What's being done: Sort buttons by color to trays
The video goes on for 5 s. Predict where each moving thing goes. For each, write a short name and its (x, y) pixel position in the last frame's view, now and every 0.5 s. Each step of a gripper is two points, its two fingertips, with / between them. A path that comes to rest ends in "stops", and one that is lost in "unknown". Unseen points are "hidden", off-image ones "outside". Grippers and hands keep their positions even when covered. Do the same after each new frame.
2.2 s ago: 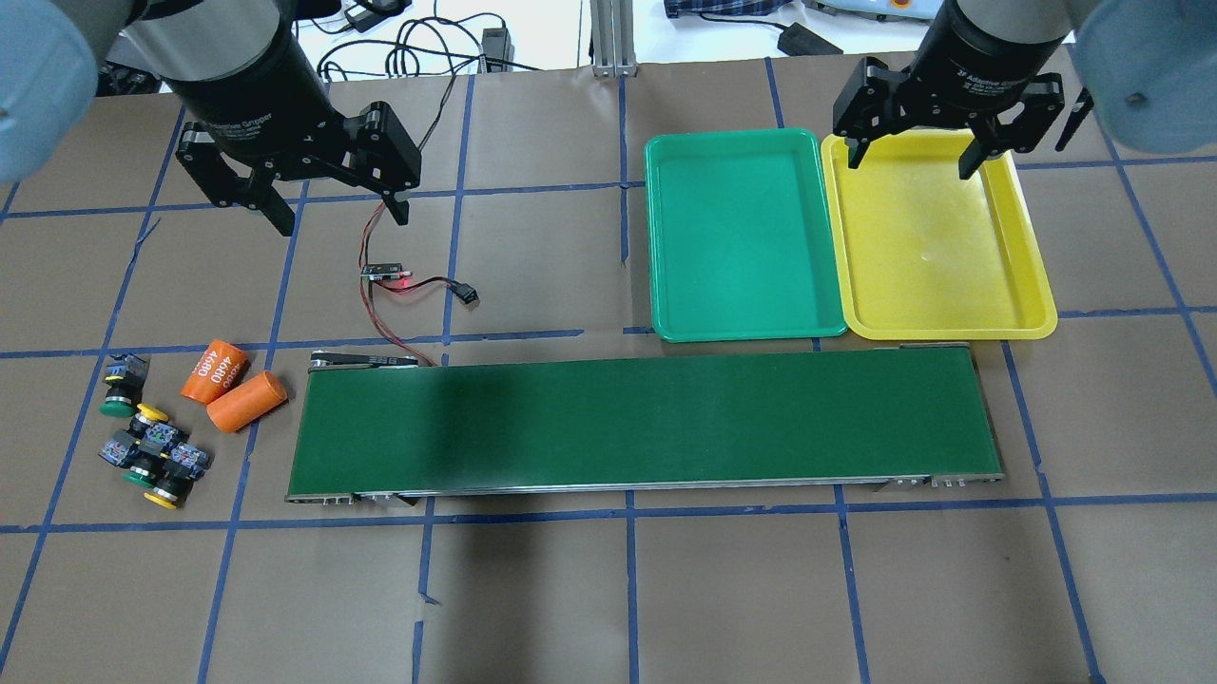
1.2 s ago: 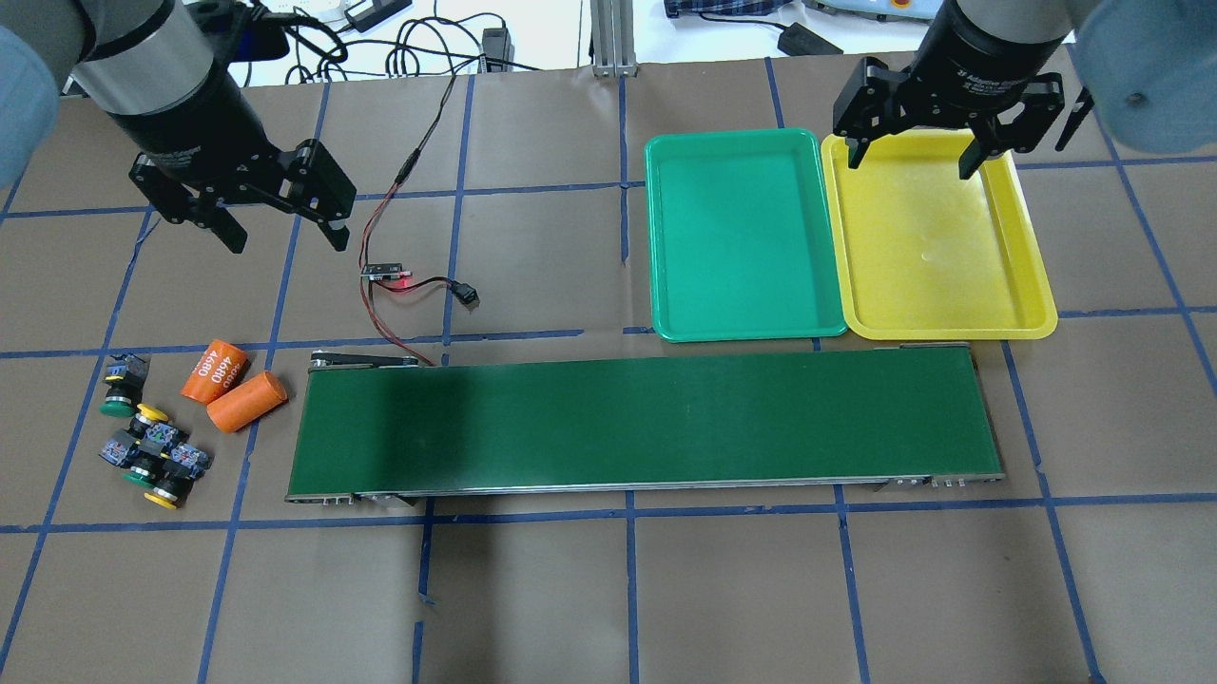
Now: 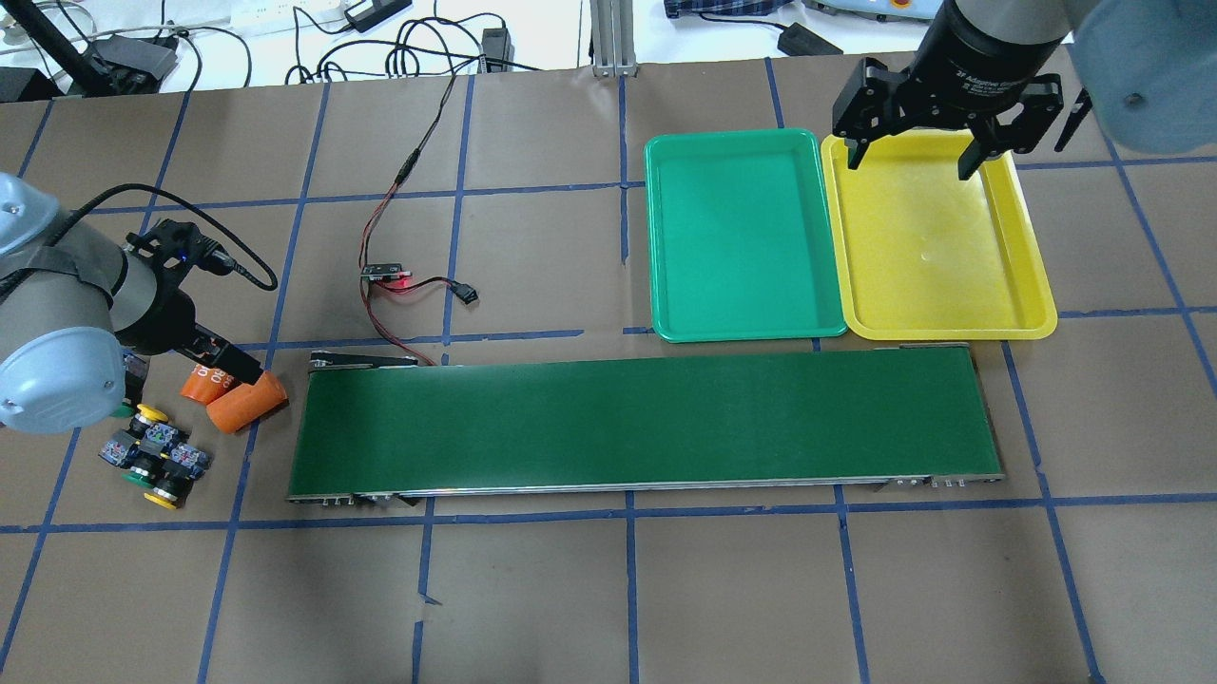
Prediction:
plain orange cylinder: (247, 401) (247, 401) (247, 401) (248, 402) (248, 404) (242, 397) (304, 402) (369, 422) (405, 442) (421, 424) (432, 402)
robot's left gripper: (199, 348)/(256, 376) (209, 360)/(254, 397) (227, 379)/(267, 415) (239, 389)/(272, 418) (242, 390)/(266, 411) (238, 385)/(260, 407) (299, 383)/(317, 413) (377, 402)/(389, 438) (407, 423)/(418, 460) (372, 394)/(399, 458) (269, 369)/(313, 416)

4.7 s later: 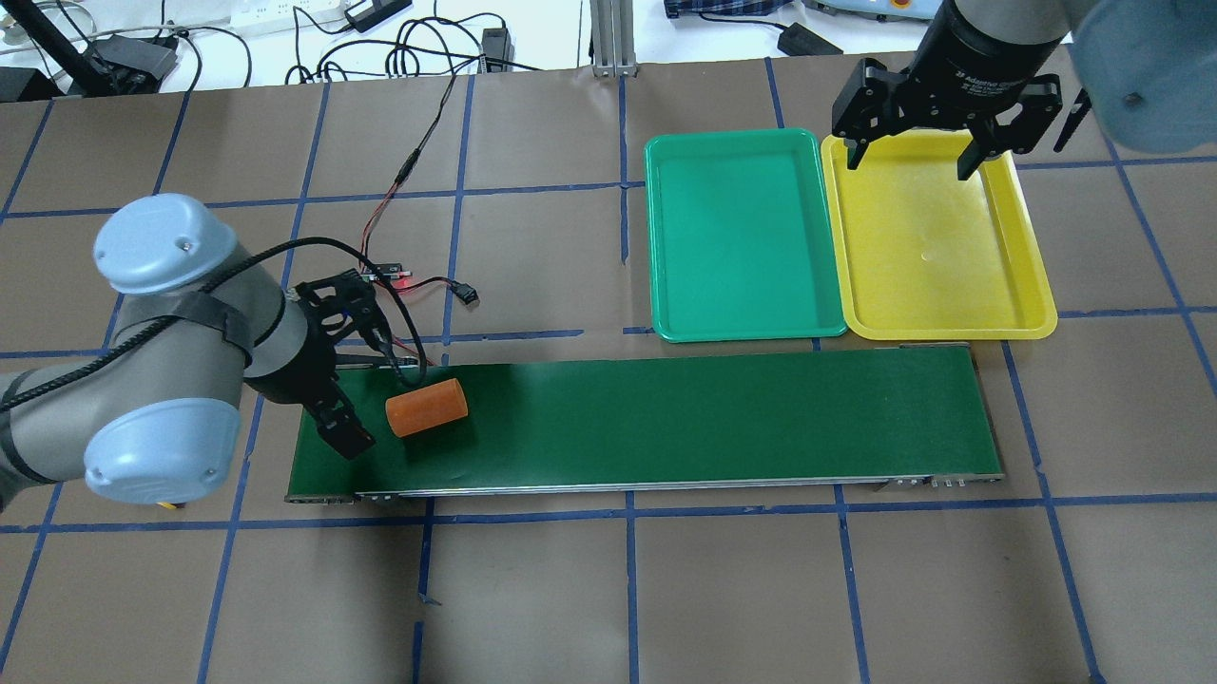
plain orange cylinder: (426, 407) (435, 400) (455, 413) (477, 429) (490, 421) (503, 412) (518, 413) (534, 414) (550, 413) (567, 412) (580, 412)
orange cylinder marked 4680: hidden (213, 374) (214, 375) (215, 376) (207, 373) (204, 371) (276, 381) (347, 391) (400, 413) (427, 426) (440, 426)
robot's left gripper: (339, 386)/(372, 445) (244, 355)/(293, 396) (205, 322)/(259, 354) (191, 347)/(245, 372) (197, 363)/(236, 380) (193, 356)/(221, 372) (263, 343)/(286, 370) (362, 368)/(376, 403) (406, 393)/(417, 434) (368, 362)/(394, 429) (218, 365)/(265, 416)
robot's right gripper: (856, 160)/(957, 171) (856, 160)/(957, 171) (857, 159)/(959, 170) (857, 159)/(958, 170) (856, 160)/(957, 171) (856, 160)/(958, 171) (856, 160)/(958, 171) (856, 160)/(958, 171) (857, 160)/(959, 171) (855, 170)/(957, 180) (866, 185)/(969, 194)

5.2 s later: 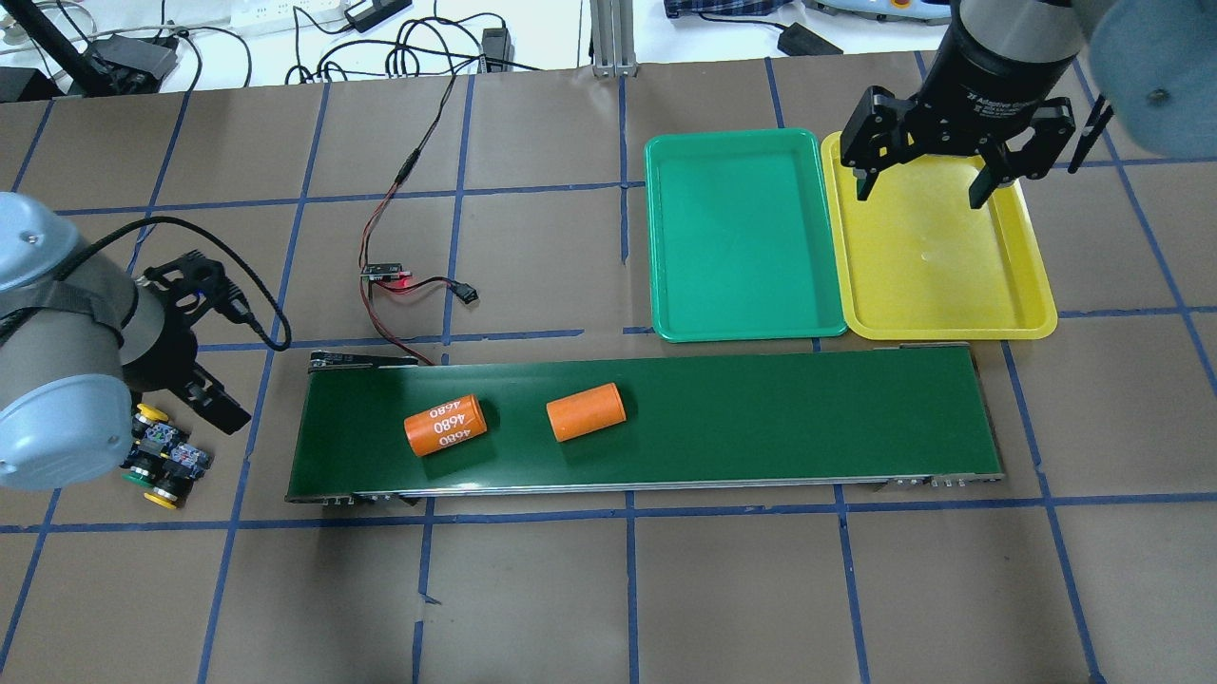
plain orange cylinder: (586, 412) (605, 411) (621, 410) (637, 410) (652, 409) (669, 408) (684, 407) (701, 407) (715, 406) (729, 405) (747, 405)
orange cylinder marked 4680: (445, 426) (464, 426) (480, 424) (496, 424) (512, 424) (529, 422) (543, 422) (560, 420) (574, 419) (587, 417) (604, 415)
yellow push button: (177, 475) (177, 475) (177, 475) (177, 475) (189, 478) (190, 427) (250, 378) (364, 409) (398, 423) (419, 433) (441, 439)
robot's left gripper: (167, 393)/(221, 434) (133, 477)/(195, 500) (149, 482)/(209, 499) (161, 471)/(220, 488) (184, 476)/(216, 486) (183, 431)/(210, 441) (251, 373)/(273, 391) (369, 400)/(384, 426) (393, 415)/(410, 452) (346, 384)/(383, 440) (222, 394)/(274, 429)
robot's right gripper: (865, 215)/(969, 223) (848, 264)/(952, 264) (850, 259)/(945, 239) (845, 268)/(935, 243) (847, 262)/(930, 228) (847, 275)/(924, 234) (854, 303)/(901, 242) (838, 360)/(850, 291) (822, 387)/(819, 313) (807, 405)/(801, 333) (801, 407)/(793, 337)

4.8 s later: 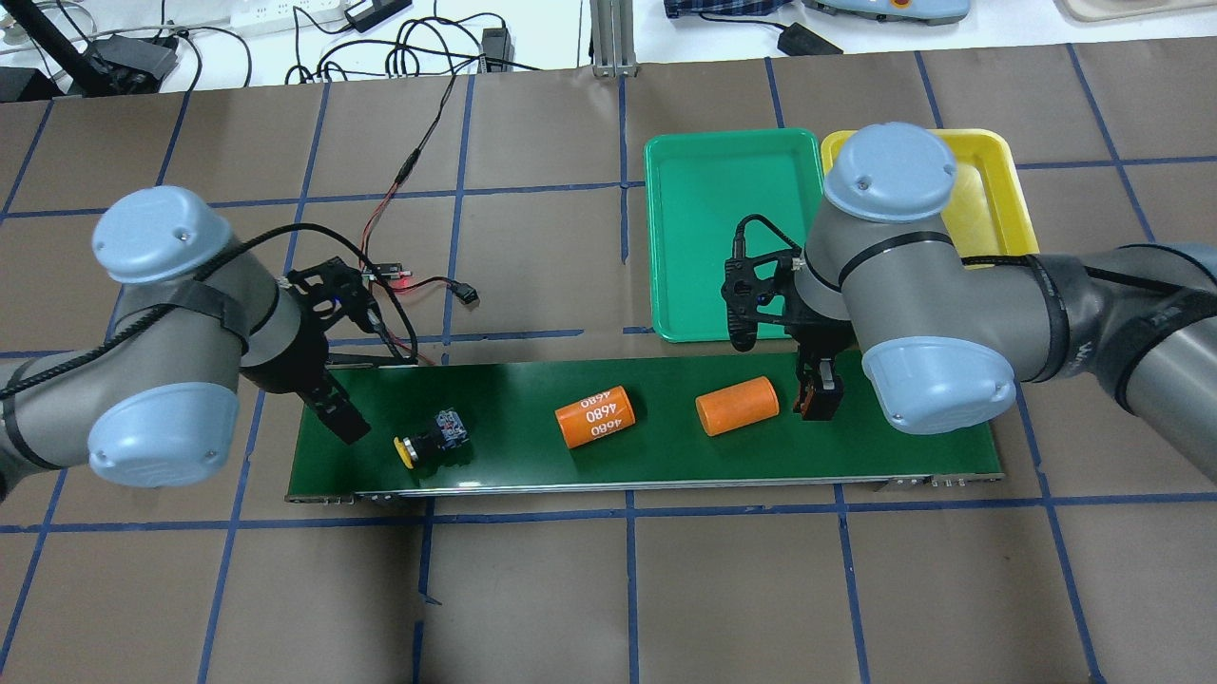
plain orange cylinder: (738, 405) (760, 405) (775, 405) (790, 404) (803, 403) (824, 403) (838, 401) (859, 401) (873, 399) (887, 399) (900, 399)
orange cylinder marked 4680: (595, 416) (617, 414) (633, 414) (648, 414) (660, 412) (680, 412) (695, 410) (711, 410) (725, 410) (741, 410) (756, 409)
yellow push button: (432, 439) (453, 439) (469, 439) (484, 439) (497, 437) (516, 437) (532, 435) (547, 435) (562, 435) (576, 433) (591, 433)
green push button: hidden (124, 386) (124, 386) (124, 386) (124, 386) (121, 378) (145, 345) (250, 344) (351, 389) (418, 426) (433, 427)
robot's left gripper: (273, 382)/(321, 426) (155, 395)/(214, 419) (95, 352)/(155, 367) (90, 367)/(147, 374) (105, 377)/(153, 382) (116, 374)/(136, 377) (145, 341)/(164, 349) (250, 326)/(265, 342) (357, 373)/(366, 395) (411, 404)/(423, 439) (340, 365)/(376, 421)
robot's right gripper: (798, 406)/(791, 335) (803, 418)/(794, 348) (805, 423)/(795, 353) (810, 434)/(801, 365) (816, 442)/(809, 374) stops

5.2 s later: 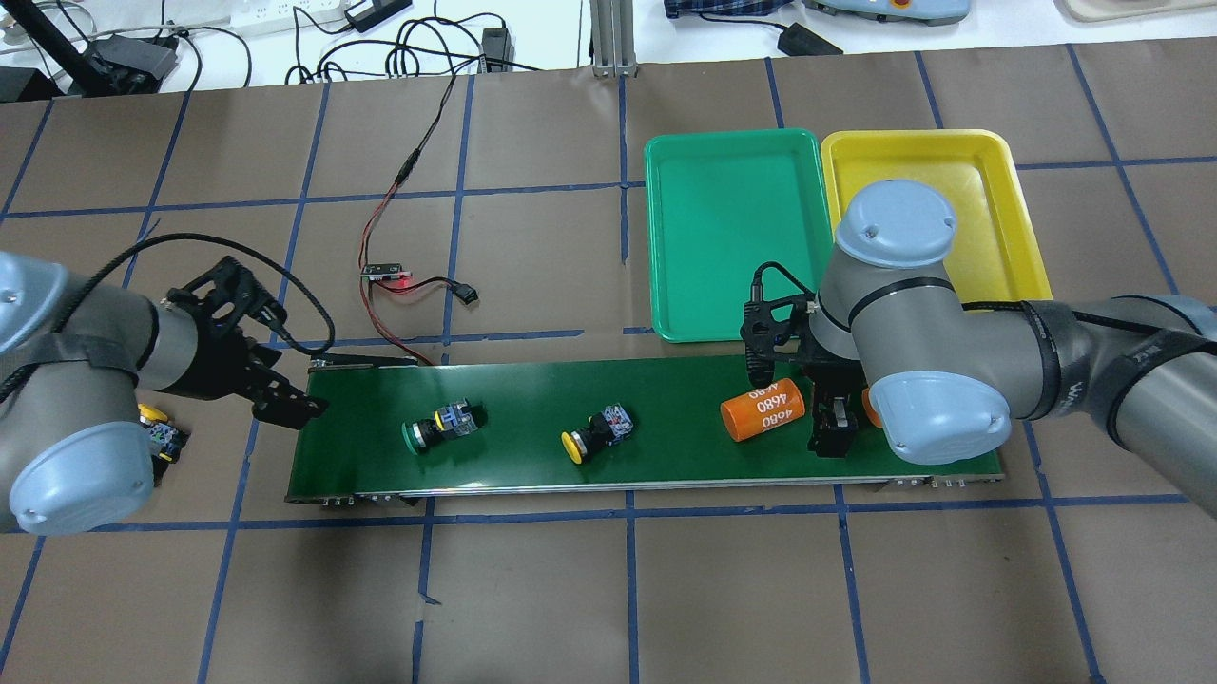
orange cylinder marked 4680: (763, 408) (776, 408) (790, 408) (803, 408) (818, 408) (837, 406) (852, 404) (869, 403) (885, 401) (898, 401) (903, 401)
yellow push button: (597, 433) (611, 432) (625, 432) (640, 431) (655, 431) (674, 431) (690, 429) (704, 429) (719, 429) (735, 427) (750, 427)
green push button: (439, 427) (454, 427) (468, 426) (482, 426) (496, 425) (514, 424) (530, 424) (546, 423) (560, 422) (575, 422) (590, 421)
green push button: (152, 454) (152, 454) (152, 454) (152, 454) (159, 457) (170, 460) (179, 449) (180, 415) (251, 341) (382, 373) (435, 419)
robot's left gripper: (279, 361)/(323, 407) (172, 375)/(225, 404) (136, 421)/(189, 440) (138, 450)/(192, 463) (149, 460)/(198, 469) (165, 471)/(214, 476) (170, 462)/(203, 466) (167, 428)/(187, 432) (243, 349)/(261, 362) (383, 371)/(392, 393) (413, 415)/(420, 449)

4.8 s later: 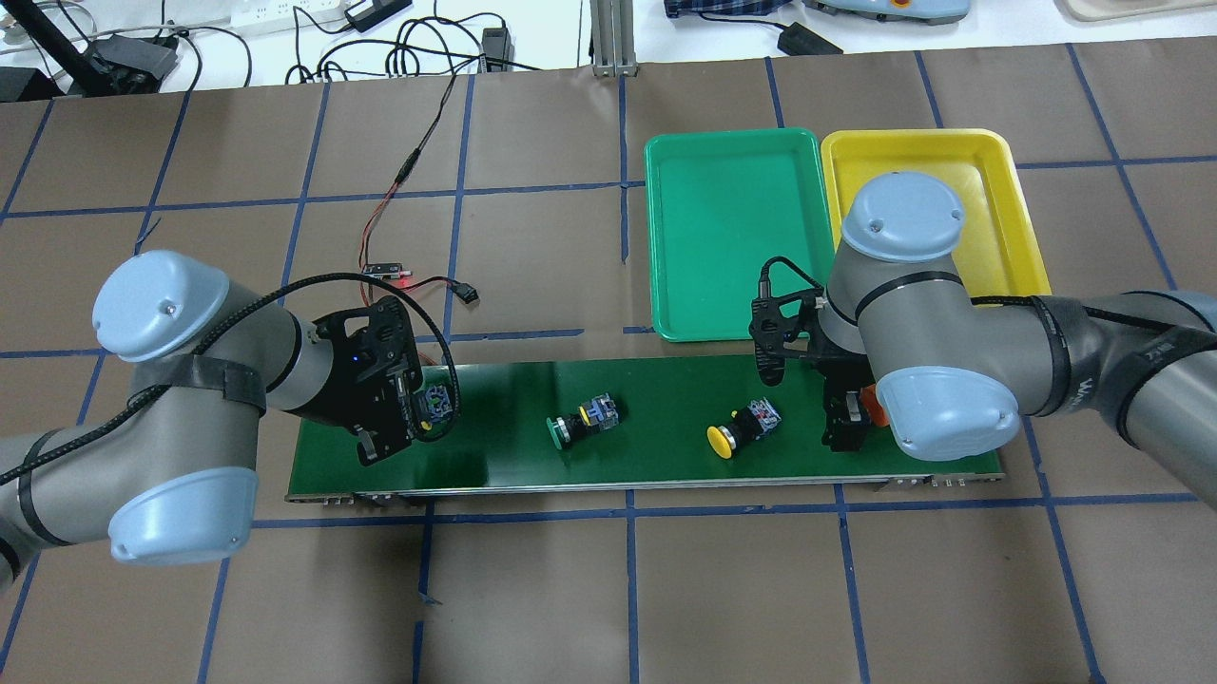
orange cylinder marked 4680: (903, 401) hidden hidden hidden hidden hidden (1040, 397) (1050, 411) (1065, 432) (1076, 448) (1076, 448)
yellow push button: (743, 427) (759, 427) (775, 427) (790, 426) (806, 423) (817, 410) (828, 396) (857, 361) (895, 317) (923, 290) hidden
green push button: (584, 422) (599, 420) (614, 420) (629, 420) (647, 420) (662, 419) (676, 418) (691, 417) (707, 417) (722, 416) (739, 416)
green push button: (418, 408) (462, 436) (478, 437) (492, 436) (510, 435) (525, 434) (539, 433) (554, 432) (570, 431) (586, 429) (601, 429)
yellow push button: hidden hidden hidden (131, 437) (133, 436) (144, 426) (154, 417) (230, 413) (334, 410) (422, 421) (441, 442)
robot's left gripper: (412, 403)/(419, 429) (391, 402)/(405, 459) (222, 386)/(263, 437) (125, 406)/(177, 438) (103, 418)/(153, 447) (118, 437)/(149, 453) (126, 430)/(149, 444) (220, 364)/(236, 385) (363, 352)/(371, 381) (409, 412)/(414, 444) (394, 381)/(414, 442)
robot's right gripper: (830, 438)/(822, 369) (830, 436)/(821, 367) (830, 441)/(821, 371) (828, 443)/(818, 374) (827, 445)/(817, 376) (825, 443)/(817, 402) (831, 428)/(824, 397) (884, 329)/(880, 298) (919, 291)/(918, 255) (907, 322)/(907, 261) (857, 402)/(846, 335)

